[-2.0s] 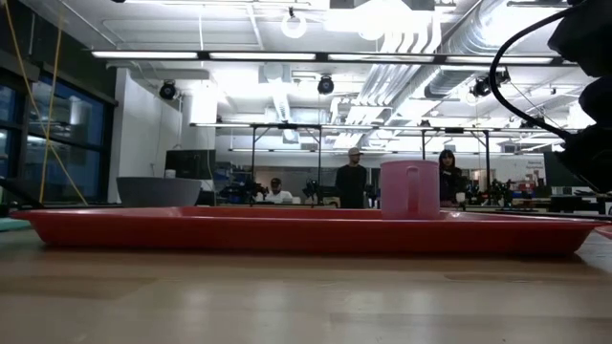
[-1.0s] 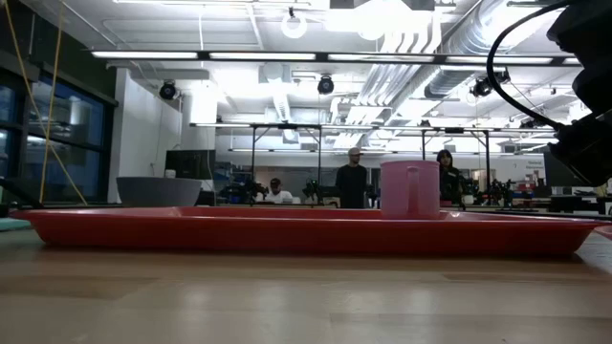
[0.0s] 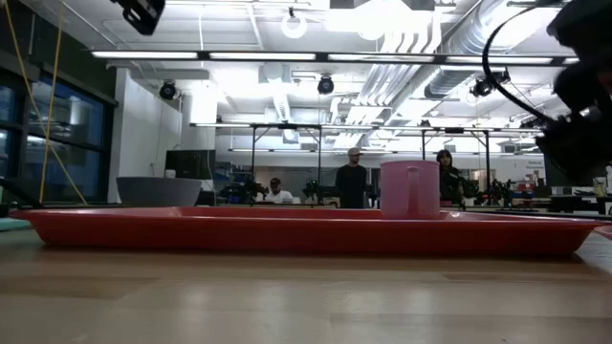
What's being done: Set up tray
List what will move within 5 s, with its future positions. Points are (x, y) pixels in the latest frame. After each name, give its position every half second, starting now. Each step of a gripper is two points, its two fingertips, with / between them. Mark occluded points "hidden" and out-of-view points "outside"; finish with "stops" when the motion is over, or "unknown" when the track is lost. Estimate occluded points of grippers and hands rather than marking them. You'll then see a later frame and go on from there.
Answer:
robot's left gripper: outside outside (248, 27)/(245, 14) outside outside (607, 157)/outside outside outside outside outside outside
robot's right gripper: outside (511, 68)/(511, 68) outside outside outside outside outside outside outside outside outside

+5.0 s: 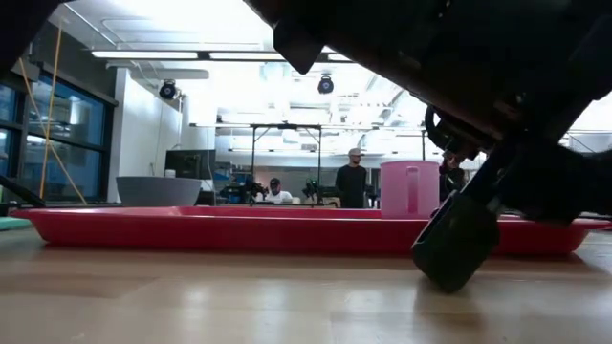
pink plate: hidden hidden hidden hidden hidden (360, 59) (305, 89) (305, 136) (319, 169) (334, 191) (361, 202)
robot's left gripper: outside outside outside outside outside outside (244, 27)/(244, 26) (207, 64)/(207, 64) (220, 122)/(220, 122) (236, 148)/(236, 148) (259, 173)/(259, 173)

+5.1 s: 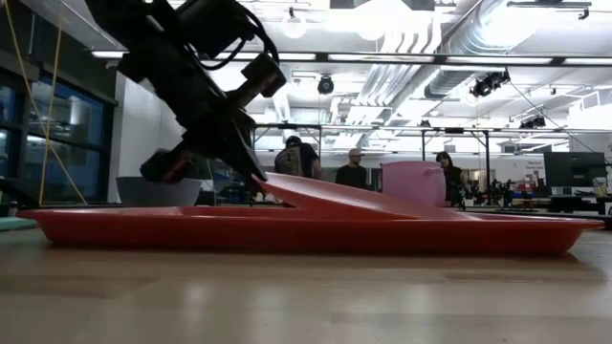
pink plate: (367, 204) (376, 206) (385, 209) (393, 211) (401, 213) stops
robot's left gripper: (265, 174)/(265, 174) (265, 182)/(265, 182) (267, 186)/(267, 186) (280, 205)/(280, 205) (273, 209)/(286, 197) (283, 136)/(295, 119) (242, 12)/outside outside outside outside outside

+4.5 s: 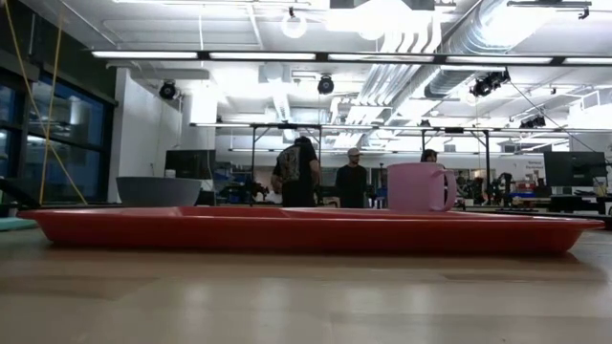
robot's left gripper: outside outside outside outside (122, 4)/(121, 4) (140, 45)/(141, 37) (127, 75)/(133, 71) (115, 102)/(123, 103) (112, 120)/(120, 121) (119, 155)/(131, 156) (110, 178)/(124, 180)

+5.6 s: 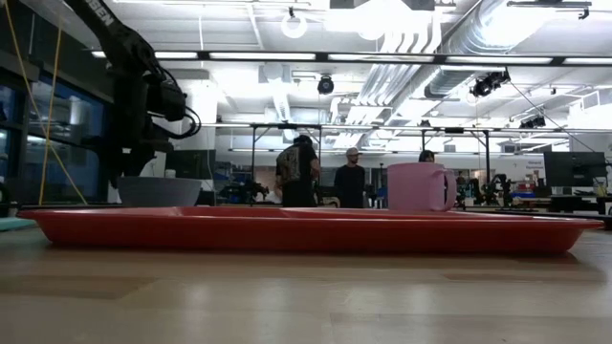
gray bowl: (159, 194) (165, 194) (167, 190) (174, 152) (202, 69) (230, 32) (305, 55) (370, 110) (392, 111) (411, 135) (429, 165)
robot's left gripper: (112, 188)/(126, 189) (125, 197)/(135, 197) (132, 194)/(132, 194) (144, 167)/(144, 167) (187, 65)/(187, 64) (220, 63)/(220, 62) (291, 94)/(292, 93) (336, 133)/(336, 132) (351, 125)/(352, 125) (369, 140)/(370, 140) (380, 170)/(381, 169)

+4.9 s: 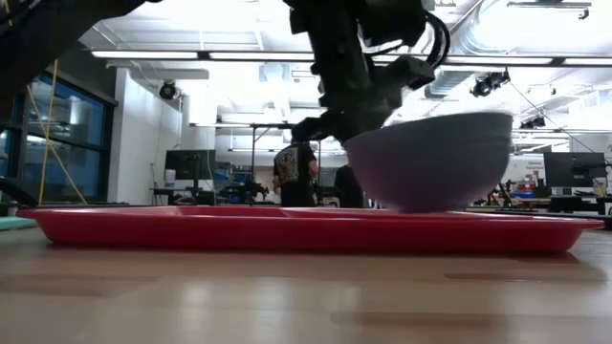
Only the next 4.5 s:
gray bowl: (428, 162) (431, 178) (436, 180) stops
robot's left gripper: (375, 166)/(376, 166) (373, 181)/(373, 180) (369, 182)/(389, 174) (364, 150)/(388, 139) (284, 64)/(299, 54) outside (89, 38)/(97, 32) outside outside outside

